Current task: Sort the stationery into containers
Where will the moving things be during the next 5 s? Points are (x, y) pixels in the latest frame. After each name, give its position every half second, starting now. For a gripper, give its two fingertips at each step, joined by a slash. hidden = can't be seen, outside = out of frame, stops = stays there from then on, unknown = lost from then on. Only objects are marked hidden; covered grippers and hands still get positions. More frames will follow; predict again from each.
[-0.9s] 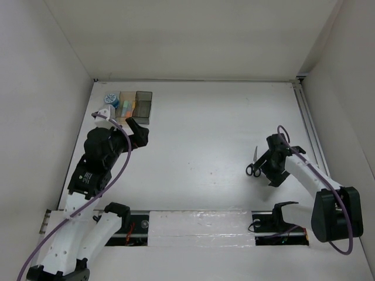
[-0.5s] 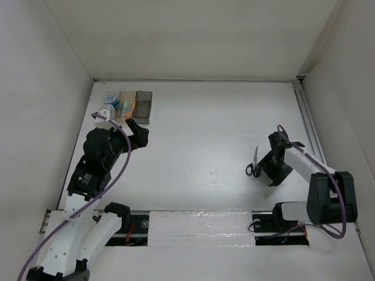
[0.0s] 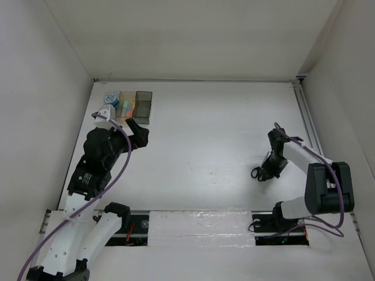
black-handled scissors: (262, 169) (223, 142) (189, 147) (175, 149) (171, 148) (167, 145) (159, 117) (146, 98) (143, 100) (143, 105) (143, 107)
robot's left gripper: (126, 134)/(147, 129) (144, 138)/(163, 135) (162, 130)/(177, 129) (167, 132)/(178, 131) (172, 133)/(173, 132) (171, 133)/(171, 133) (159, 104)/(160, 104) (144, 79)/(145, 79) (143, 88)/(144, 88) (144, 91)/(145, 91) (141, 95)/(141, 95)
robot's right gripper: (263, 179)/(263, 179) (232, 152)/(232, 152) (197, 157)/(197, 157) (183, 156)/(183, 156) (179, 157)/(179, 157) (174, 155)/(184, 154) (182, 150)/(198, 149) (208, 156)/(223, 155) (215, 167)/(229, 164) (212, 168)/(227, 165) (211, 169)/(226, 166)

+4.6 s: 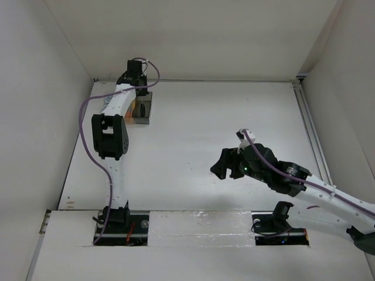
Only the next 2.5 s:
robot's left gripper: (142, 94)/(143, 93) (142, 95)/(142, 95) (142, 97)/(143, 97) (136, 94)/(148, 91) (109, 68)/(133, 60) (88, 134)/(110, 124)
robot's right gripper: (211, 168)/(227, 165) (211, 169)/(225, 166) (210, 169)/(225, 166) (211, 169)/(225, 166) (217, 154)/(236, 150) (249, 136)/(271, 135)

